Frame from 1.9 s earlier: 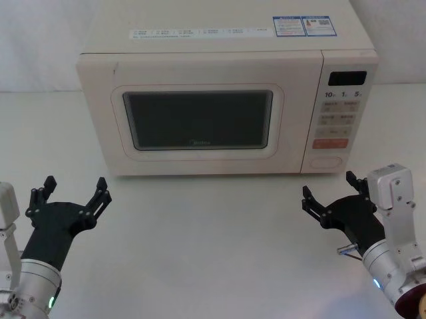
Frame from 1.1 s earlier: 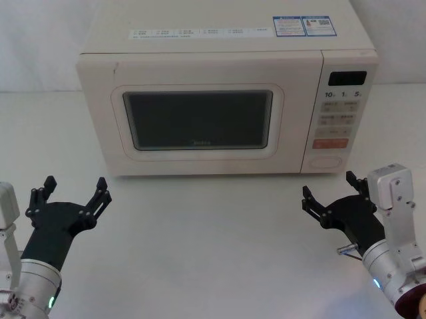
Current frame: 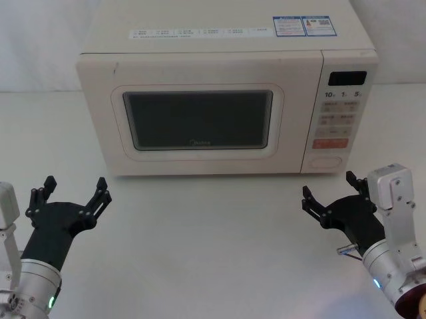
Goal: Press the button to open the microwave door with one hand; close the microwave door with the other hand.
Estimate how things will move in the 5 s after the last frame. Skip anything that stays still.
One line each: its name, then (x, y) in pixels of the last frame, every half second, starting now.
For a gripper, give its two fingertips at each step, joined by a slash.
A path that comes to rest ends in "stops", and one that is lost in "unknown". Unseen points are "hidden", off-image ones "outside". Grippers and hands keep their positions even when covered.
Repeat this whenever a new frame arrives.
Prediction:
right gripper: (306, 187)/(348, 172) (306, 187)/(348, 172) (307, 186)/(346, 173) (316, 183)/(338, 176) (323, 182)/(332, 179) (324, 179)/(329, 178) (328, 181)/(332, 180) (328, 179)/(333, 178) (329, 174)/(333, 173) (326, 168)/(331, 167) (325, 163)/(330, 162)

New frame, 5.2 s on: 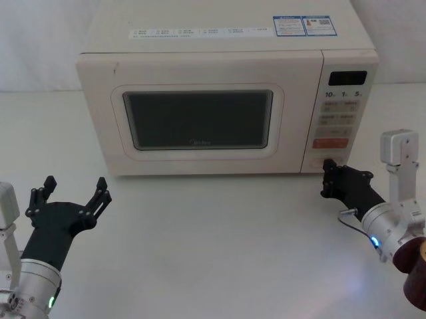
cream microwave door with window: (202, 113) (202, 113) (201, 113) (197, 124) (174, 170) (123, 188) (120, 191) (123, 190) stops
right gripper: (326, 161)/(330, 159) (325, 159)/(330, 158) (324, 158)/(329, 157) (322, 156)/(327, 155) (321, 154)/(326, 153) (326, 156)/(331, 154) (330, 156)/(335, 154) (336, 162)/(341, 161) (367, 164)/(372, 163) (403, 151)/(408, 150) (400, 150)/(405, 148)

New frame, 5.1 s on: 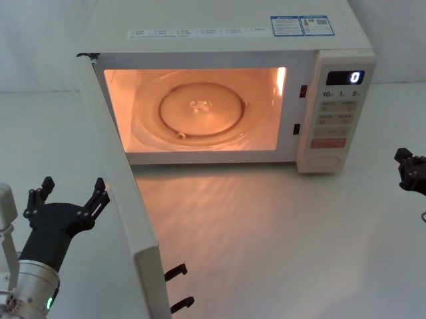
left gripper: (49, 178)/(100, 179) (49, 178)/(100, 179) (50, 178)/(100, 179) (51, 178)/(101, 179) (51, 177)/(102, 179) (51, 177)/(102, 179) (53, 177)/(101, 178) (61, 177)/(92, 178) (66, 175)/(85, 176) (66, 172)/(80, 173) (67, 169)/(75, 170)
right gripper: (398, 151)/(403, 149) (395, 156)/(399, 154) (388, 154)/(405, 152) (383, 155)/(413, 151) (379, 156)/(417, 151) stops

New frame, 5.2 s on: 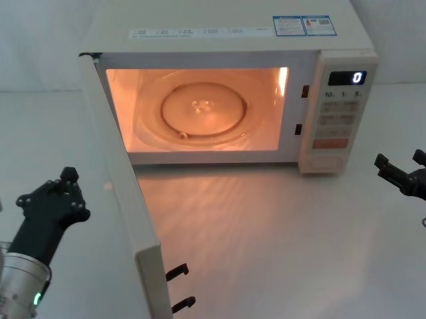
cream microwave door with window: (126, 190) (126, 190) (126, 190) (126, 190) (126, 190) (151, 184) (182, 168) (198, 146) (203, 137) (203, 130) (202, 124)
left gripper: (67, 168)/(73, 169) (60, 155)/(66, 157) (53, 142)/(59, 145) (78, 150)/(83, 153) (88, 145)/(94, 148) (119, 137)/(125, 141) (165, 133)/(171, 137) (209, 119)/(214, 123) (225, 109)/(230, 112) (239, 96)/(245, 100) (255, 83)/(260, 86)

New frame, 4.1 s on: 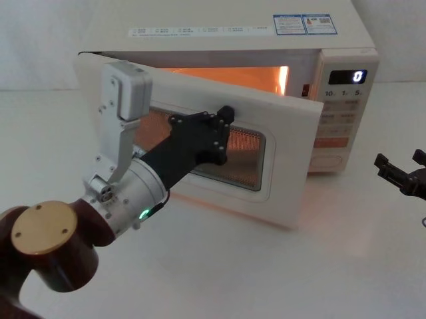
cream microwave door with window: (203, 136) (203, 129) (202, 122) (202, 119) (202, 116) (202, 112) stops
left gripper: (227, 107)/(232, 110) (243, 94)/(248, 97) (258, 80)/(264, 84) (263, 80)/(268, 84) (268, 74)/(274, 77) (272, 66)/(277, 69) (273, 65)/(278, 68) (274, 74)/(279, 77) (264, 98)/(270, 101) (227, 124)/(234, 126) (159, 126)/(166, 127)

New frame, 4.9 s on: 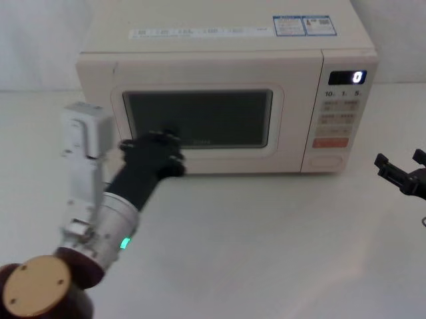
left gripper: (168, 124)/(175, 125) (121, 134)/(128, 135) (74, 145)/(80, 146) (47, 158)/(53, 159) (48, 167)/(53, 167) (46, 165)/(57, 165) (36, 163)/(69, 164) (27, 164)/(78, 165) stops

